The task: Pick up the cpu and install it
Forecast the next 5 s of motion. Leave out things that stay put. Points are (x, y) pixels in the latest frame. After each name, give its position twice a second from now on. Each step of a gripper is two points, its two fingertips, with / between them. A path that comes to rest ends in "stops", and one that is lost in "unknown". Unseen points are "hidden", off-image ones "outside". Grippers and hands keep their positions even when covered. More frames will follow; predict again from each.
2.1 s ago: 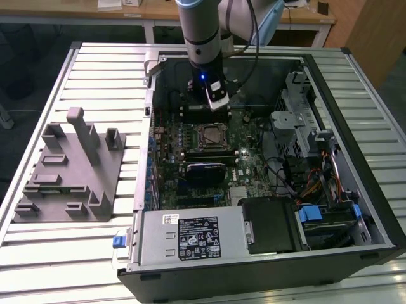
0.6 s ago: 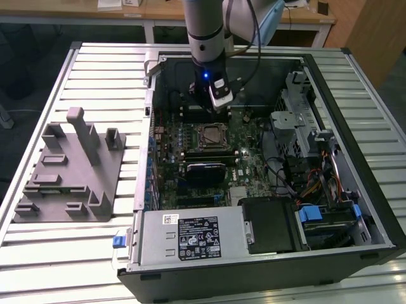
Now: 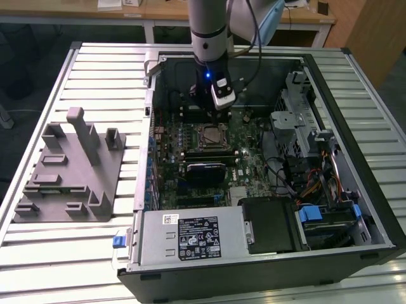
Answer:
black robot gripper: (213, 123)/(216, 123) (212, 128)/(215, 127) (212, 132)/(216, 131) (213, 136)/(216, 135) (214, 137)/(217, 136) (214, 137)/(217, 136) (214, 135)/(217, 135) (214, 133)/(217, 132) stops

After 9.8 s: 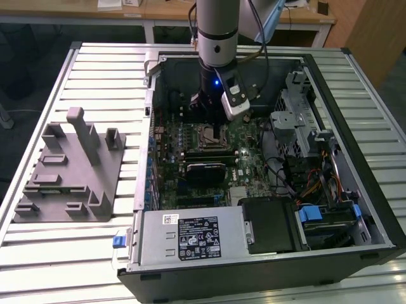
black robot gripper: (215, 139)/(218, 138) (215, 141)/(218, 141) (213, 143)/(216, 143) (211, 144)/(214, 144) (208, 146)/(211, 146) (205, 148)/(209, 148) (203, 151)/(206, 150) (203, 151)/(206, 151) stops

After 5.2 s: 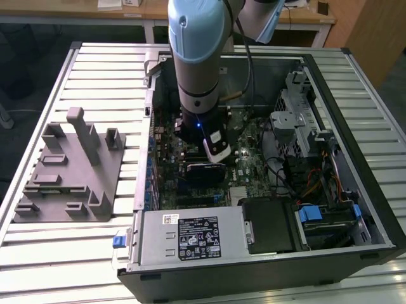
black robot gripper: (201, 154)/(204, 153) (200, 153)/(203, 152) (199, 152)/(202, 151) (199, 151)/(202, 150) (198, 150)/(202, 149) (198, 148)/(201, 148) (198, 147)/(201, 146) (197, 146)/(200, 145) (198, 144)/(201, 143) (199, 142)/(202, 142) (200, 140)/(203, 140)

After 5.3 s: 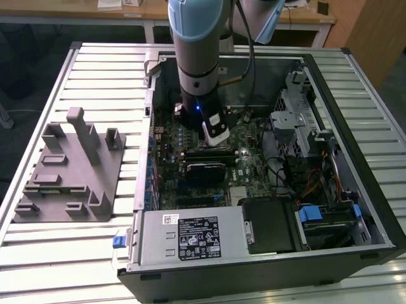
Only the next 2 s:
black robot gripper: (200, 139)/(204, 139) (202, 135)/(205, 134) (205, 134)/(208, 134) (208, 135)/(212, 134) (211, 136)/(214, 136)

